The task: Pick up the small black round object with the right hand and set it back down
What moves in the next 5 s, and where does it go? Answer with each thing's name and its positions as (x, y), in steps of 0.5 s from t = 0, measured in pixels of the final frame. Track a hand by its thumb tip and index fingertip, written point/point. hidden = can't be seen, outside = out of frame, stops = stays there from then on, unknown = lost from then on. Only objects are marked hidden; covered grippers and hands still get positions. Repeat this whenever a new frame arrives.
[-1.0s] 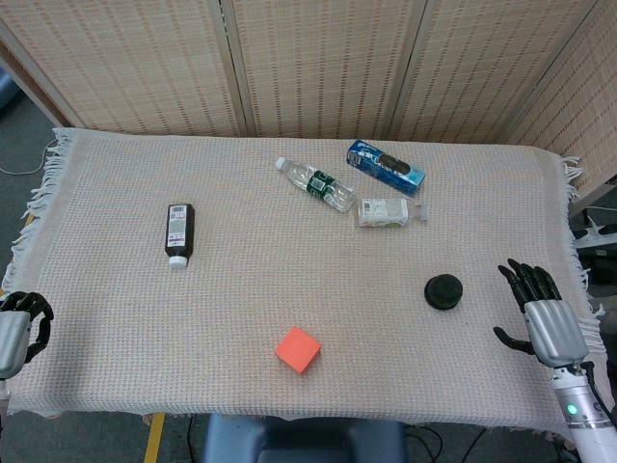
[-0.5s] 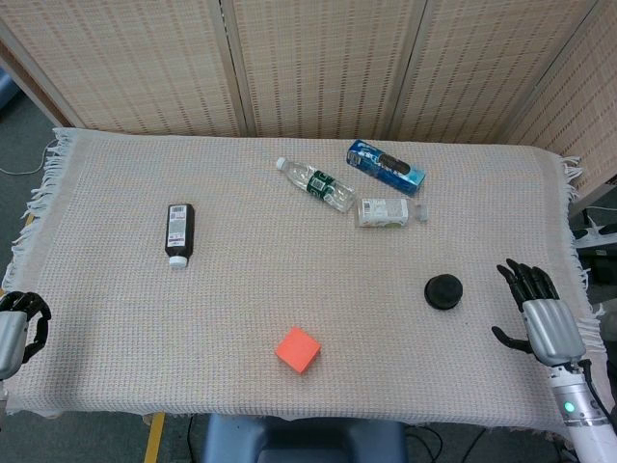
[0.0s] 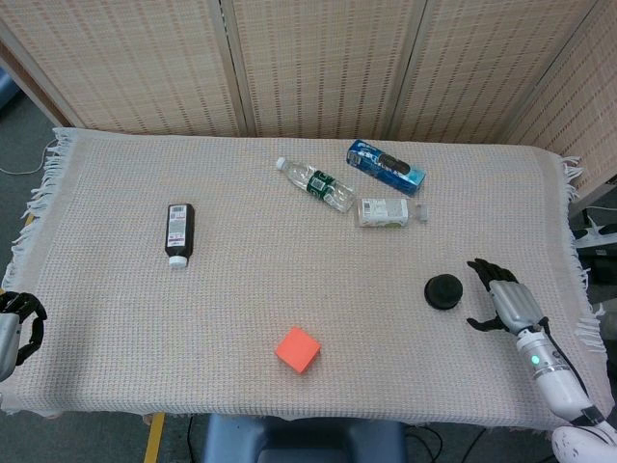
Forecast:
black dice cup cover: (443, 291) (443, 291) (443, 292) (443, 294) (443, 293) (430, 272) (436, 267) (439, 268) (418, 260) (454, 236) (415, 257)
black round dice cup base: (443, 293) (443, 293) (442, 294) (441, 295) (441, 294) (427, 273) (433, 268) (436, 269) (415, 262) (451, 237) (411, 258)
left robot hand: (38, 320)/(45, 318) (32, 319)/(40, 317) (28, 318)/(36, 316) stops
right robot hand: (468, 320)/(469, 262) (442, 310)/(439, 256) (431, 312)/(427, 265) (432, 311)/(426, 273) (431, 309)/(426, 279) (421, 289)/(416, 259) (428, 284)/(423, 252) (431, 284)/(427, 253) (414, 278)/(410, 238) (443, 253)/(443, 222) (410, 274)/(406, 237)

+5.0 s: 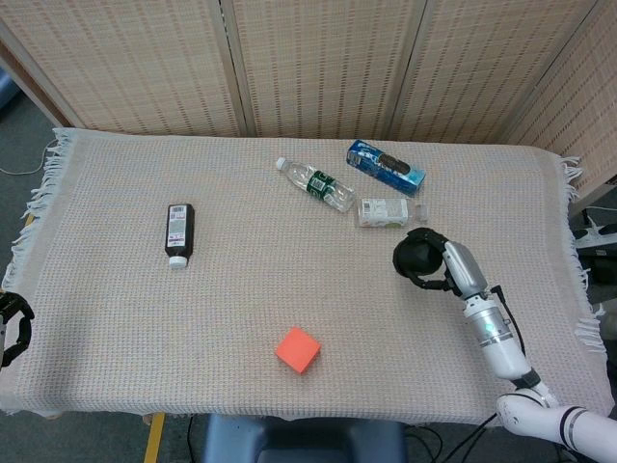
black dice cup cover: (415, 257) (416, 273) (451, 253) (420, 287) (427, 297) (434, 302) (434, 302) (434, 302) (435, 300) (439, 289) (471, 304)
black round dice cup base: (411, 258) (410, 276) (448, 253) (417, 289) (424, 299) (432, 303) stops
right robot hand: (410, 274)/(406, 237) (412, 287)/(404, 253) (441, 270)/(436, 237) (416, 303)/(408, 272) (423, 313)/(412, 284) (429, 316)/(418, 287) (430, 315)/(420, 268) (431, 319)/(422, 271) (434, 315)/(426, 284) (435, 308)/(432, 275) (467, 317)/(463, 290)

